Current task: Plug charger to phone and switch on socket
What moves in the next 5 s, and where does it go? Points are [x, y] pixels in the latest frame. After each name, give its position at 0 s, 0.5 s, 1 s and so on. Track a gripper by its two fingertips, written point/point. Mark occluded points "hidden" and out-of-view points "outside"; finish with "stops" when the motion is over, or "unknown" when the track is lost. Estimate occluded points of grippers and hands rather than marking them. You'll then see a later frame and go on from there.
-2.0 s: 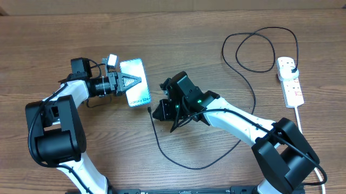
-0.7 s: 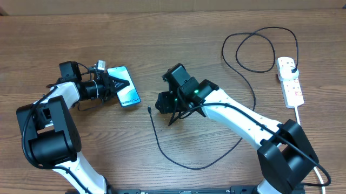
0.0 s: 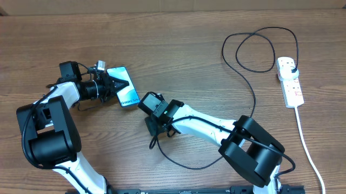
Galaxy smartphone: [123, 86] [123, 86] [123, 86] [123, 87] [123, 87] [123, 87] [123, 87] [123, 86] [123, 85] [126, 84] [117, 65]
robot's left gripper: [128, 83]/[128, 83] [128, 83]/[128, 83] [128, 83]/[128, 83] [128, 83]/[128, 83] [128, 84]/[128, 83] [128, 84]/[128, 84] [128, 83]/[128, 83] [127, 83]/[128, 83] [129, 83]/[129, 83] [131, 80]/[131, 80] [123, 61]/[123, 61]
robot's right gripper: [153, 128]/[166, 123] [177, 122]/[193, 117] [165, 111]/[184, 107] [153, 118]/[165, 114] [159, 118]/[163, 116] [157, 116]/[164, 113] [159, 119]/[159, 119] [156, 123]/[159, 122] [155, 126]/[155, 126] [152, 113]/[152, 113] [144, 120]/[144, 120]

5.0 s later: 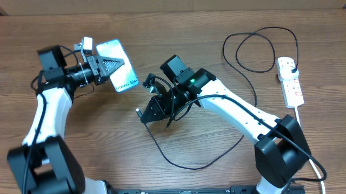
Galaxy smartphone: [117, 65] [131, 67] [130, 62] [131, 61] [134, 61] [134, 58] [137, 59] stops
robot's left gripper: [123, 61]/[123, 61] [136, 63]/[136, 63] [135, 58]/[135, 58] [137, 57]/[137, 57] [139, 57]/[139, 57] [139, 54]/[139, 54] [143, 55]/[143, 55] stops
robot's right gripper: [144, 120]/[144, 120] [144, 111]/[144, 111] [143, 105]/[143, 105] [149, 97]/[149, 97] [150, 98]/[150, 98] stops

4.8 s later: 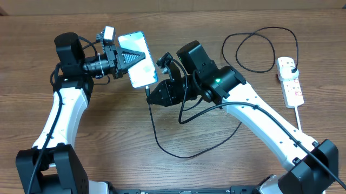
Galaxy smartphone: [138, 60] [138, 60] [142, 61] [142, 61] [129, 60] [118, 65] [110, 73] [106, 74] [101, 76] stops
black charger cable: [236, 85] [236, 85] [235, 85] [235, 85] [235, 85] [235, 85] [235, 85] [241, 85] [250, 86] stops
robot's left gripper: [144, 56]/[144, 56] [144, 57]/[144, 56] [149, 58]/[149, 58] [149, 58]/[149, 58] [143, 56]/[143, 56] [116, 65]/[116, 65] [114, 70]/[115, 69] [110, 71]/[111, 70] [105, 73]/[105, 72] stops
robot's right gripper: [150, 100]/[150, 100] [150, 101]/[150, 101] [150, 101]/[150, 101] [153, 101]/[153, 101] [156, 102]/[160, 101] [155, 101]/[170, 98] [144, 130]/[155, 123] [167, 129]/[167, 129] [213, 131]/[213, 130] [200, 109]/[213, 106] [187, 95]/[195, 94]

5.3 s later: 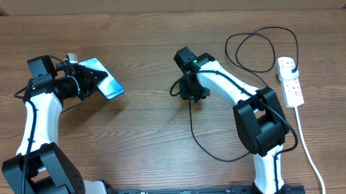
Galaxy smartphone: [101, 79] [101, 79] [102, 75] [108, 65] [119, 62] [125, 63] [126, 64] [123, 66] [120, 69] stops
black charger cable: [250, 86] [250, 86] [249, 86] [243, 87] [237, 88] [235, 87] stops
robot's left gripper: [105, 75]/[106, 74] [105, 75]/[106, 73] [107, 73]/[107, 72] [109, 58]/[109, 58] [127, 58]/[127, 58] [131, 59]/[131, 59] [132, 61]/[132, 61] [129, 62]/[129, 61] [126, 64]/[126, 64] [128, 65]/[128, 65] [130, 65]/[130, 65]
robot's right gripper: [187, 98]/[195, 97] [188, 99]/[194, 99] [187, 102]/[187, 102] [167, 103]/[167, 103] [140, 112]/[140, 112] [141, 109]/[141, 109] [141, 106]/[141, 106] stops

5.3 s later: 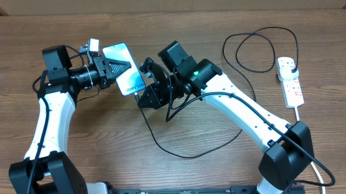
Galaxy smartphone: [124, 69] [124, 69] [123, 66] [121, 64] [107, 67] [99, 75] [98, 79] stops
black charger cable: [235, 86] [235, 86] [235, 86] [235, 85] [236, 85] [236, 85] [236, 85] [240, 87] [245, 89] stops
robot's left gripper: [130, 65]/[130, 65] [130, 65]/[130, 64] [129, 62]/[129, 62] [130, 60]/[130, 60] [110, 63]/[110, 62] [104, 72]/[104, 72] [103, 76]/[103, 75] stops
robot's right gripper: [141, 105]/[141, 105] [143, 103]/[143, 103] [143, 104]/[143, 104] [143, 104]/[143, 104] [143, 105]/[156, 99] [143, 98]/[159, 92] [140, 114]/[151, 108] [153, 121]/[159, 118] [182, 135]/[187, 133] [175, 117]/[184, 115] [175, 111]/[178, 110]

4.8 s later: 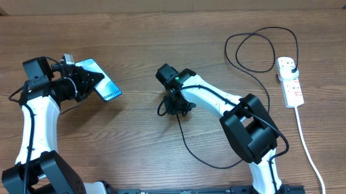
Galaxy smartphone: [98, 80] [98, 80] [98, 80] [111, 71] [122, 65] [129, 67] [121, 66] [124, 67] [127, 67] stops
black charger cable: [247, 88] [247, 88] [246, 88] [243, 90] [239, 90] [235, 88] stops
robot's left gripper: [102, 76]/[103, 75] [102, 76]/[103, 75] [102, 76]/[103, 75] [108, 61]/[108, 61] [130, 62]/[130, 62] [135, 63]/[135, 63] [127, 62]/[127, 62] [129, 63]/[129, 63] [132, 62]/[132, 62] stops
robot's right gripper: [174, 112]/[180, 110] [175, 112]/[178, 112] [173, 112]/[173, 112] [166, 113]/[166, 113] [150, 121]/[150, 121] [140, 110]/[140, 110] [144, 101]/[144, 101] stops

